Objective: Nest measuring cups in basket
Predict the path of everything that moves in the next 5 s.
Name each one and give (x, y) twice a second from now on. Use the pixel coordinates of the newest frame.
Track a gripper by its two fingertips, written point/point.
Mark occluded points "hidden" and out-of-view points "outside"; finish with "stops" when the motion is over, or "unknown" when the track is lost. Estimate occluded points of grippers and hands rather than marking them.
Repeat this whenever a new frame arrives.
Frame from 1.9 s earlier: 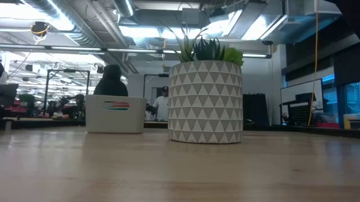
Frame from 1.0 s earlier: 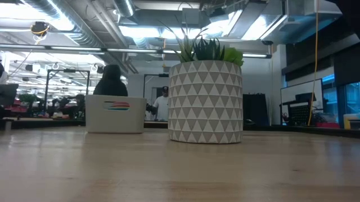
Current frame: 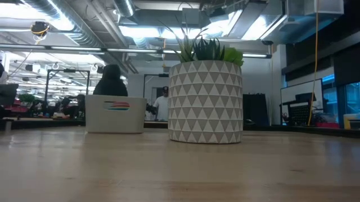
green measuring cup: hidden hidden hidden (123, 1) (127, 4) (133, 17) (139, 20) (142, 11) stops
robot's left gripper: outside outside outside (128, 18)/(128, 18) (127, 24)/(127, 24) (131, 39)/(130, 39) (139, 37)/(138, 38) (141, 29)/(141, 29) stops
robot's right gripper: outside outside outside outside/(175, 16) (173, 3)/(171, 35) (162, 6)/(167, 37) (153, 3)/(159, 34) (151, 7)/(158, 34) (147, 16)/(151, 32) (147, 19)/(148, 23) (147, 23)/(147, 24)

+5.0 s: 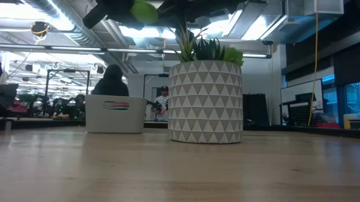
green measuring cup: (144, 12) (147, 21) (161, 49) (165, 53) (142, 52) (137, 45) (127, 26) (124, 19) (123, 18) (122, 17) (119, 23)
robot's left gripper: (143, 27)/(142, 29) (144, 25)/(142, 29) (142, 25)/(140, 28) (120, 11)/(119, 11) (100, 13)/(101, 11) (111, 21)/(113, 19) (122, 16)/(124, 13) (125, 13)/(127, 9) stops
robot's right gripper: (147, 23)/(147, 24) (150, 32)/(150, 34) (163, 53)/(164, 54) (167, 55)/(168, 55) (146, 54)/(147, 55) (141, 48)/(141, 49) (133, 32)/(134, 32) (130, 25)/(131, 26) (129, 22)/(130, 23) (129, 22)/(130, 23) (123, 17)/(125, 19)

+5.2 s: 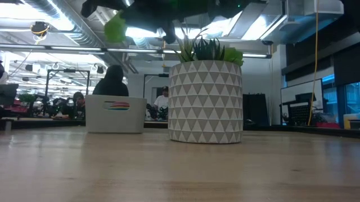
green measuring cup: (116, 27) (118, 33) (127, 50) (129, 70) (126, 88) (124, 91) (122, 96) hidden hidden hidden hidden
robot's left gripper: (126, 11)/(126, 11) (126, 13)/(126, 13) (140, 33)/(140, 33) (142, 58)/(142, 58) (132, 76)/(132, 76) (130, 82)/(130, 81) (127, 89)/(129, 85) (122, 95)/(127, 89) (146, 53)/(147, 46) (140, 17)/(140, 11) (113, 11)/(113, 11)
robot's right gripper: (122, 17)/(126, 22) (155, 6)/(160, 9) (183, 11)/(185, 14) (192, 22)/(194, 25) (190, 16)/(191, 20) (189, 14)/(191, 19) (189, 15)/(191, 19) (189, 15)/(191, 19) (185, 3)/(187, 8) outside outside

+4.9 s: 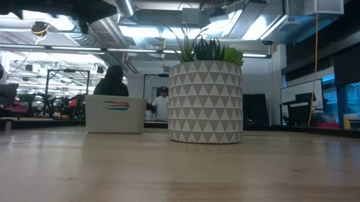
robot's left gripper: (118, 12)/(118, 10) (90, 13)/(90, 13) (91, 33)/(91, 33) (97, 46)/(96, 46) (96, 47)/(96, 47) (96, 48)/(96, 48) (96, 48)/(96, 48) (96, 52)/(95, 52) stops
robot's right gripper: outside outside outside outside outside (296, 12)/(295, 13) (291, 35)/(289, 36) (281, 51)/(280, 52) stops

